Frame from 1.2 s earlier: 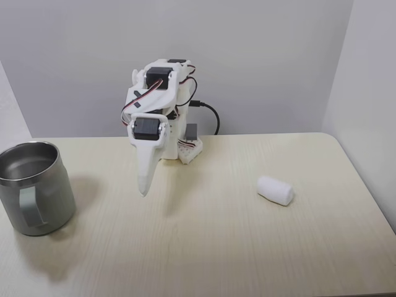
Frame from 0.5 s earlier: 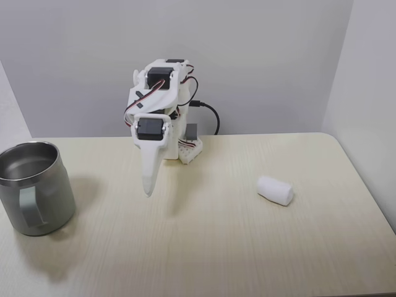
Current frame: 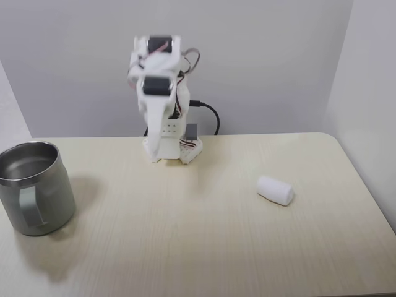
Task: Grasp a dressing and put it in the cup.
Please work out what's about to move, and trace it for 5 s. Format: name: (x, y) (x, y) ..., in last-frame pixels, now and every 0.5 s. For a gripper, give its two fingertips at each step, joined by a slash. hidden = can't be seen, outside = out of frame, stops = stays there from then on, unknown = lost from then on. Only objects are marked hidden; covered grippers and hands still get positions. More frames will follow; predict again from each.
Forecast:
white gauze roll: (275, 191) (275, 191) (275, 191) (275, 191) (276, 192) (276, 190) (273, 156) (223, 114) (88, 107) (17, 123) hidden
white robot gripper: (155, 152)/(154, 156) (197, 121)/(208, 114) (237, 130)/(273, 119) (256, 169)/(291, 153) (260, 190)/(288, 175) (265, 200)/(286, 186) (264, 165)/(284, 156) (214, 120)/(231, 118) (84, 107)/(78, 112) (17, 121)/(3, 130) (15, 142)/(0, 152)

